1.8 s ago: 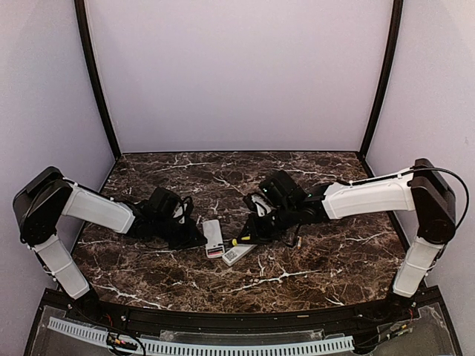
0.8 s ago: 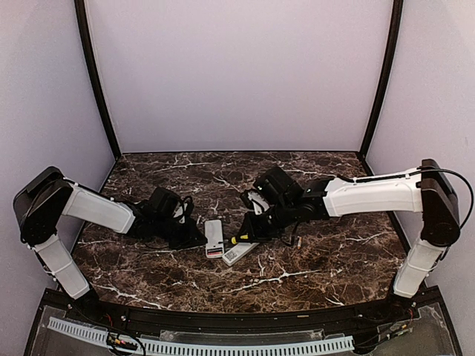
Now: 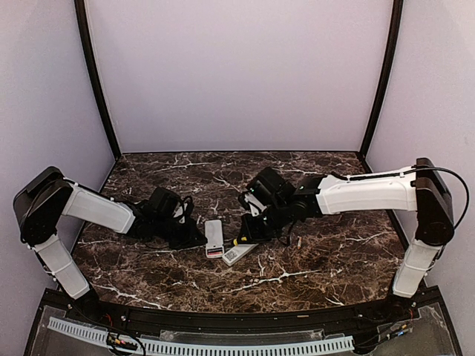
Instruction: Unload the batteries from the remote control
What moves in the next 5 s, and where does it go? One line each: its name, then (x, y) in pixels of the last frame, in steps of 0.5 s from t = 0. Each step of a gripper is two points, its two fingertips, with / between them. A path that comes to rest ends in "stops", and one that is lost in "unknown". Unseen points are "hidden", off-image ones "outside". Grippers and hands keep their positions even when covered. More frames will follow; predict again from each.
yellow-handled screwdriver: (240, 240) (240, 241) (239, 242) (235, 240) (230, 237) (236, 234) (238, 240) (239, 243) stops
robot's left gripper: (205, 242)/(207, 242) (205, 242)/(207, 242) (205, 242)/(207, 241) (206, 241)/(206, 240) (205, 241)/(206, 240) (196, 238)/(204, 235) (197, 245)/(205, 242) (200, 252)/(206, 251) (204, 254)/(207, 253) stops
robot's right gripper: (239, 242)/(243, 242) (238, 244)/(242, 243) (237, 244)/(241, 244) (236, 245)/(240, 245) (228, 238)/(232, 239) (235, 235)/(239, 236) (236, 241)/(240, 242) (237, 244)/(241, 245) stops

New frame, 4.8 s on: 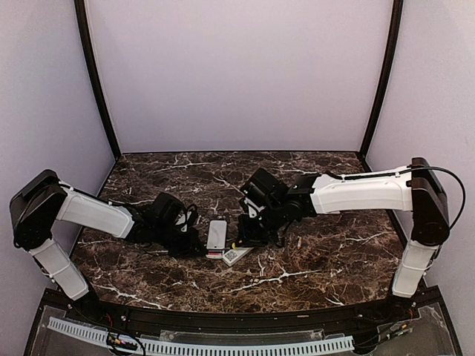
yellow-handled screwdriver: (239, 244) (240, 245) (240, 245) (235, 239) (232, 237) (231, 236) (239, 233) (239, 234) stops
small dark battery: (215, 251) (215, 251) (214, 250) (212, 244) (209, 245) (207, 249) stops
robot's left gripper: (206, 253)/(207, 252) (206, 253)/(207, 253) (206, 253)/(207, 252) (205, 250)/(206, 250) (212, 256)/(212, 255) (206, 249)/(210, 248) (201, 248)/(211, 247) (200, 242)/(212, 239) stops
robot's right gripper: (237, 245)/(242, 245) (237, 246)/(241, 248) (237, 245)/(241, 247) (235, 242)/(239, 244) (223, 235)/(227, 237) (230, 238)/(233, 240) (237, 234)/(241, 236) (247, 234)/(252, 235) (245, 235)/(249, 234) (243, 241)/(247, 240) (242, 242)/(246, 241)

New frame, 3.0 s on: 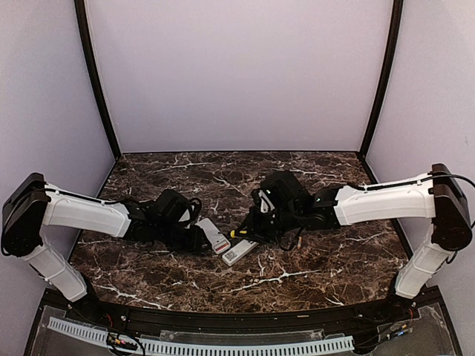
white remote with open battery compartment: (212, 236) (213, 236) (214, 237) (216, 238) (217, 238) (218, 239) (219, 240) (220, 240) stops
yellow-handled screwdriver: (239, 233) (239, 234) (239, 235) (239, 236) (239, 237) (239, 238) (239, 239) (239, 240) stops
robot's left gripper: (201, 248)/(211, 247) (201, 242)/(212, 239) (199, 241)/(210, 238) (201, 241)/(211, 238) (202, 241)/(211, 239) (206, 240)/(211, 239) (208, 239)/(211, 238) (210, 239)/(212, 238) (215, 240)/(217, 240) stops
robot's right gripper: (236, 234)/(240, 236) (247, 235)/(251, 235) (245, 234)/(249, 234) (243, 240)/(247, 240) (242, 242)/(246, 241) (241, 243)/(245, 243) (239, 245)/(243, 246) (239, 243)/(243, 243) (241, 244)/(245, 243) (245, 243)/(249, 243) (242, 244)/(245, 244)

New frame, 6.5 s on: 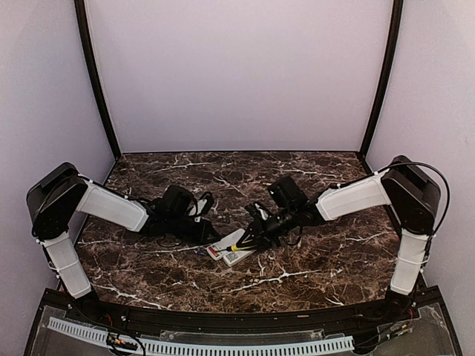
robot's left gripper: (219, 239)/(220, 239) (220, 240)/(221, 240) (220, 240)/(221, 241) (220, 241)/(221, 241) (221, 242)/(222, 242) (221, 241)/(222, 241) (222, 240)/(223, 240) (223, 244)/(224, 244) (218, 238)/(224, 239) (210, 239)/(222, 240) (206, 251)/(218, 250)
robot's right gripper: (239, 245)/(241, 247) (240, 242)/(242, 244) (244, 243)/(247, 244) (243, 250)/(246, 251) (238, 253)/(241, 255) (237, 252)/(240, 254) (239, 252)/(241, 254) (240, 246)/(242, 248) (247, 241)/(250, 242) (243, 251)/(247, 252) (248, 259)/(252, 260)

